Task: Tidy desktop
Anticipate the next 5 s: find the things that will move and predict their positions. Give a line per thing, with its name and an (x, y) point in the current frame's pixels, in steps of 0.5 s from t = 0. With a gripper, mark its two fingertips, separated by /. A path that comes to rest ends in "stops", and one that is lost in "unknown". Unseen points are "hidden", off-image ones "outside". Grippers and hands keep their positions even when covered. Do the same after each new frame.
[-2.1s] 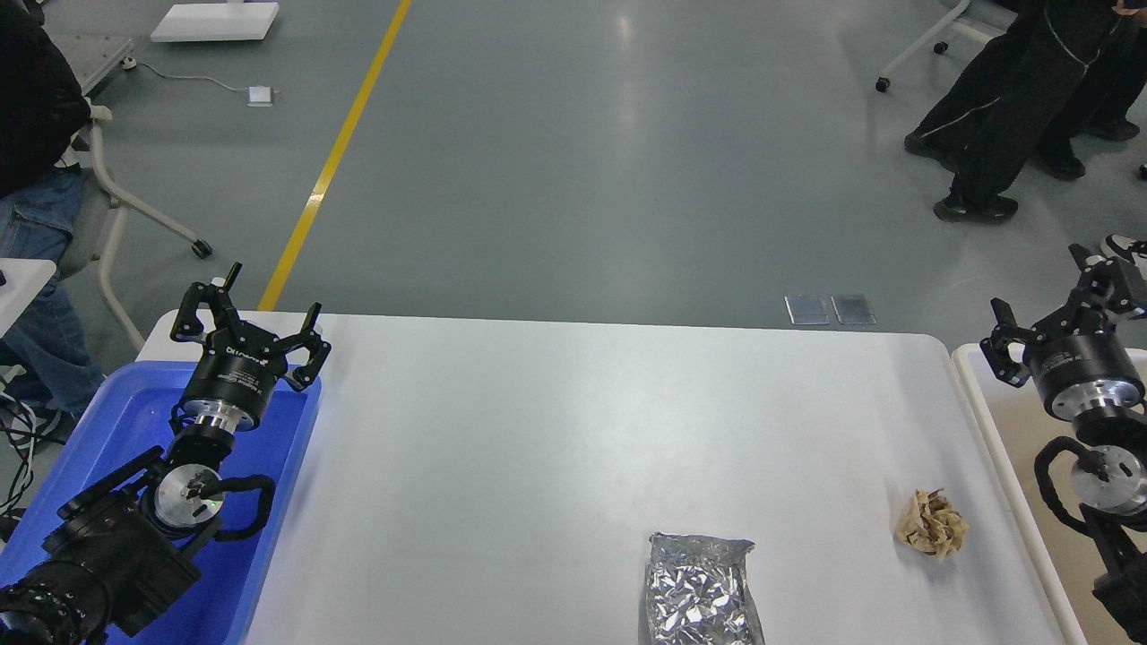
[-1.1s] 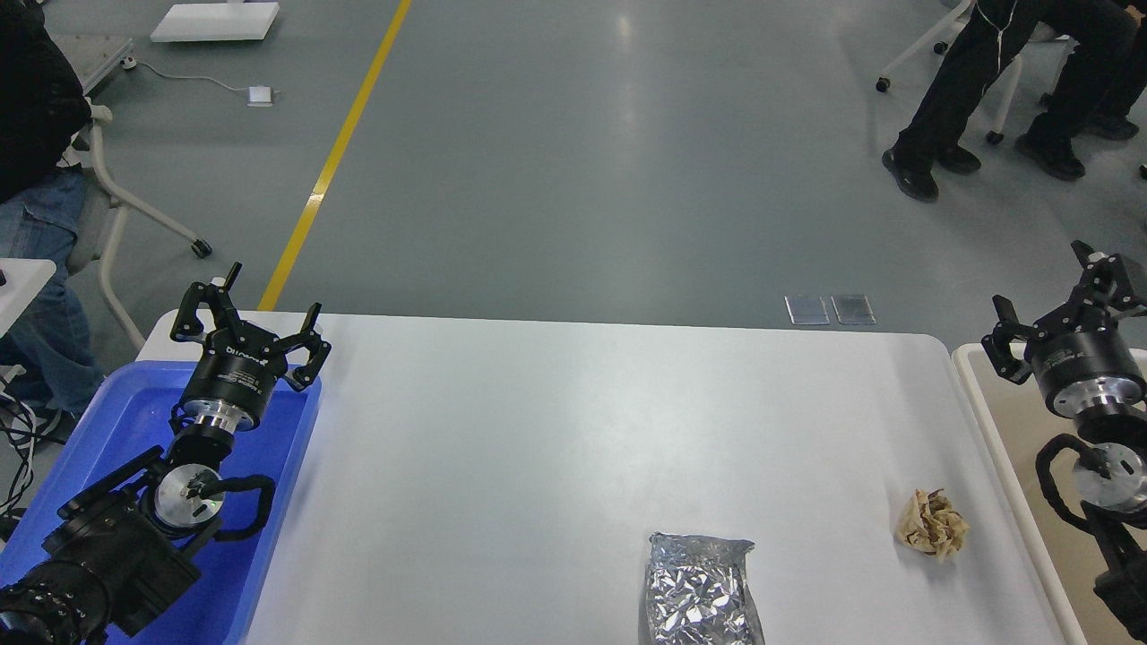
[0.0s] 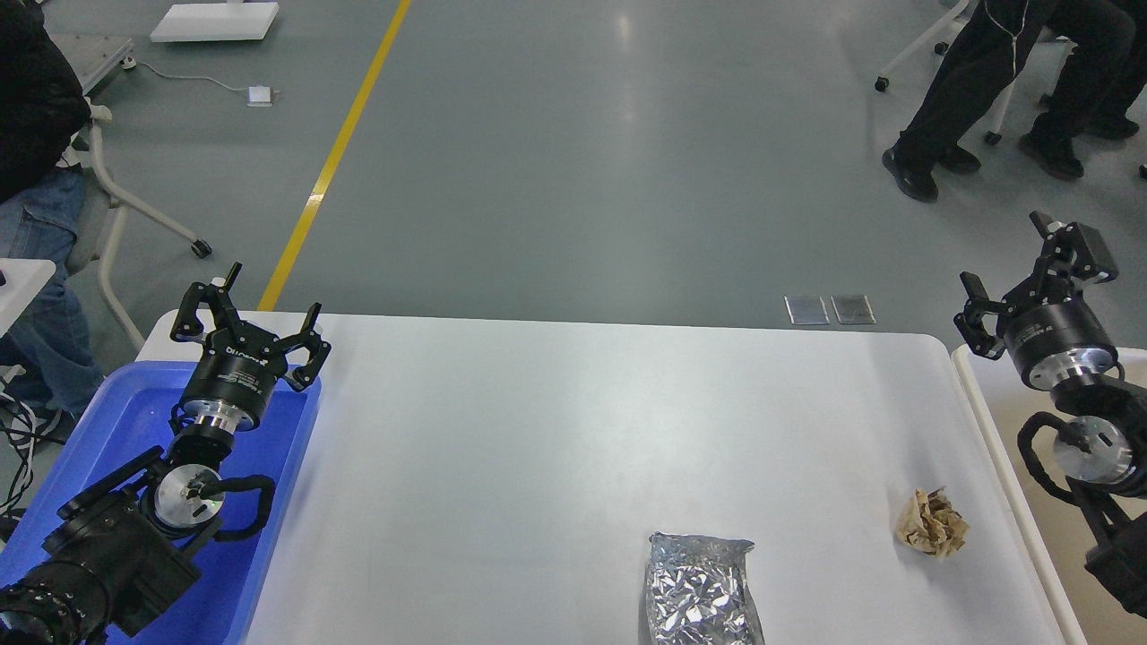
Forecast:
silver foil bag: (703, 620) (703, 620) (703, 620) (703, 620) (703, 620) (703, 620) (703, 620) (703, 620) (703, 621) (712, 622) (743, 561)
robot's right gripper: (1054, 213)/(985, 267) (988, 179)/(941, 242) (880, 197)/(894, 252) (808, 333)/(856, 351) (800, 491)/(852, 492) (751, 561)/(801, 551) (723, 597)/(773, 586) (718, 621)/(760, 608) (725, 625)/(737, 621) (731, 615)/(731, 615) (752, 544)/(752, 544)

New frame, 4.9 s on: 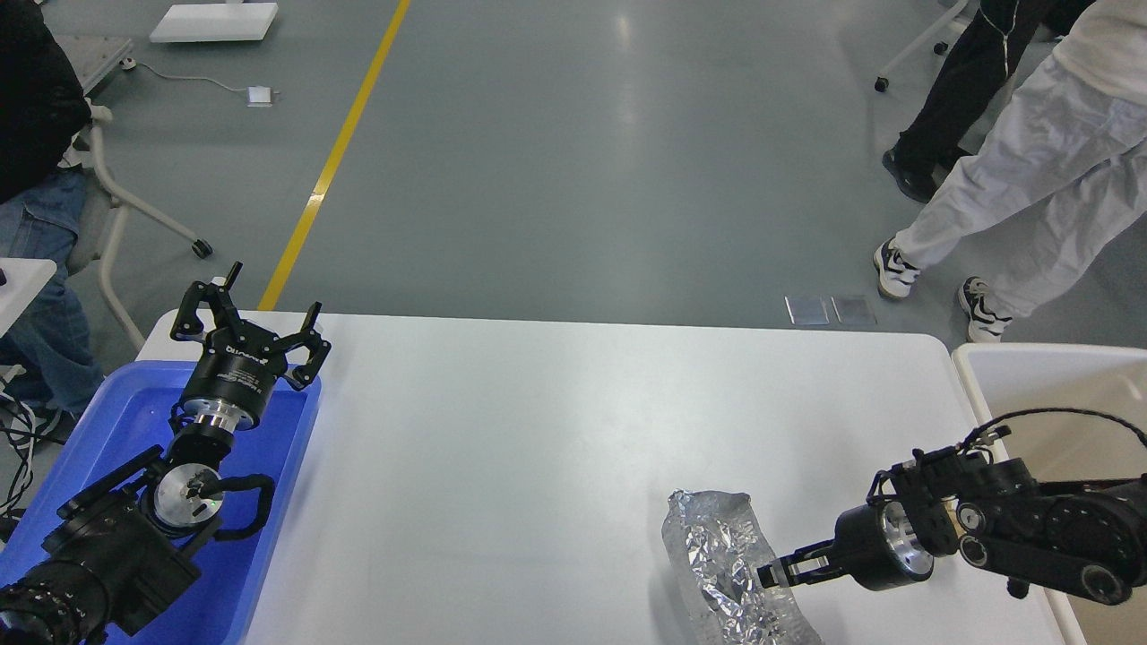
silver foil bag: (737, 584) (777, 424) (822, 265) (933, 160) (1122, 197) hidden (1136, 444) (1122, 476) (1066, 564) hidden hidden
robot's right gripper: (748, 564)/(748, 564) (780, 409)/(780, 409) (825, 264)/(825, 264) (969, 153)/(969, 153) outside outside outside outside outside outside outside

